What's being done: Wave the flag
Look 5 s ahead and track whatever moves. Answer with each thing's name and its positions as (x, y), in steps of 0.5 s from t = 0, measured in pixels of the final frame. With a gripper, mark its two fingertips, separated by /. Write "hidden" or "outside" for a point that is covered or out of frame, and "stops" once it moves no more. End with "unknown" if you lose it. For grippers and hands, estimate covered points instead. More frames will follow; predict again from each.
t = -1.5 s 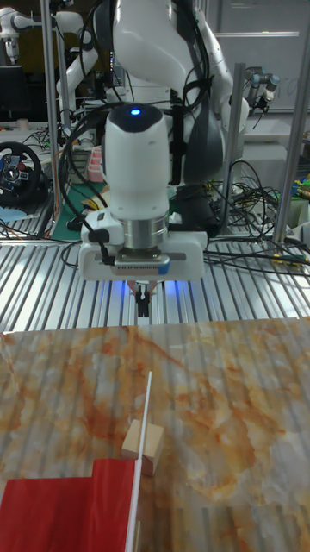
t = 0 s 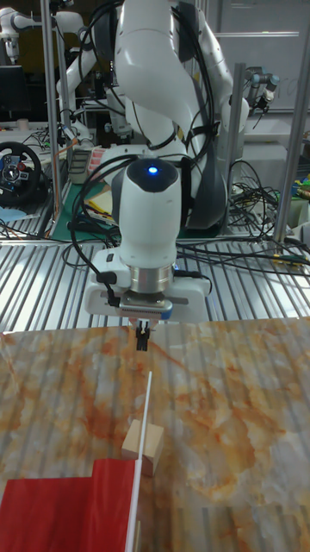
robot gripper: (139, 350)/(145, 350) (139, 356)/(145, 356) (140, 361)/(146, 362) (140, 365)/(146, 366) (141, 370)/(147, 371) (141, 380)/(147, 381) (141, 392)/(147, 393) (141, 402)/(147, 403) (141, 405)/(147, 406) (141, 407)/(147, 408) (137, 407)/(152, 409)

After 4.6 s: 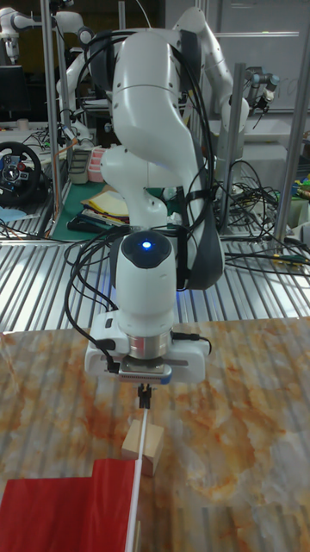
robot gripper: (141, 407)/(147, 408) (136, 407)/(153, 409) (131, 406)/(158, 409) (127, 406)/(163, 409) (123, 407)/(167, 410) (120, 408)/(170, 412) (121, 410)/(171, 413) (121, 412)/(171, 414) (122, 413)/(171, 415) (125, 413)/(168, 416) (129, 414)/(164, 416)

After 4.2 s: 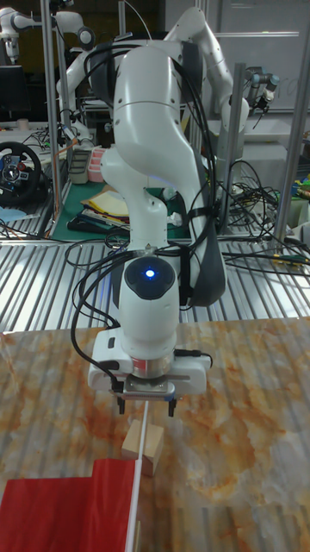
red flag on white pole: (81, 508) (81, 508) (81, 508) (82, 509) (84, 509) (82, 509) (80, 508) (78, 508) (69, 499) (60, 490) (55, 482)
robot gripper: (122, 413)/(171, 416) (126, 413)/(166, 416) (131, 414)/(162, 416) (136, 414)/(157, 416) (142, 414)/(150, 415) (141, 412)/(149, 413) (140, 410)/(148, 411) (139, 408)/(147, 409) (130, 385)/(138, 386) (120, 361)/(128, 363) (115, 344)/(122, 347)

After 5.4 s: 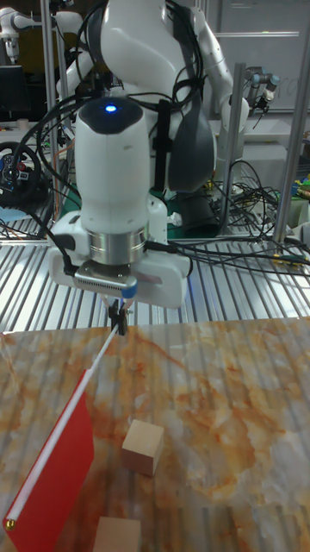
red flag on white pole: (54, 471) (50, 466) (45, 458) (39, 449) (33, 440) (50, 439) (74, 439) (92, 439) (117, 445) (129, 443) (114, 437)
robot gripper: (114, 332)/(122, 335) (103, 319)/(111, 321) (101, 313)/(109, 315) (101, 310)/(109, 312) (102, 306)/(109, 309) (116, 308)/(124, 311) (134, 311)/(142, 314) (148, 313)/(156, 316) (168, 314)/(177, 317) (175, 315)/(184, 317) (150, 317)/(159, 319)

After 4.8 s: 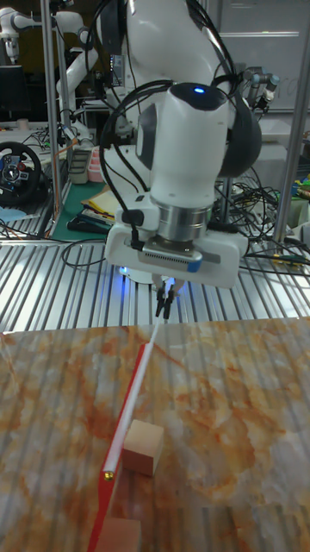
red flag on white pole: (122, 429) (102, 448) (81, 467) (73, 462) (65, 458) (59, 454) (64, 450) (68, 446) (74, 442) (92, 433) (110, 425)
robot gripper: (157, 316)/(166, 319) (139, 318)/(148, 321) (122, 320)/(130, 323) (113, 320)/(121, 323) (104, 320)/(112, 324) (98, 321)/(107, 324) (108, 320)/(117, 324) (118, 320)/(127, 324) (128, 319)/(136, 323) (144, 316)/(152, 320) (159, 312)/(168, 316)

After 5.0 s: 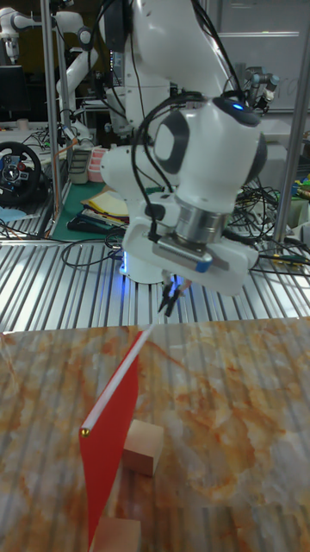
red flag on white pole: (110, 425) (88, 435) (65, 446) (42, 456) (65, 443) (95, 426) (117, 427) (137, 428) (124, 433) (112, 437) (94, 444)
robot gripper: (159, 312)/(168, 316) (131, 312)/(139, 315) (102, 311)/(111, 314) (74, 310)/(82, 313) (99, 309)/(107, 312) (130, 308)/(138, 310) (156, 303)/(164, 304) (177, 299)/(185, 300) (153, 305)/(161, 306) (130, 312)/(138, 313) (105, 317)/(113, 318)

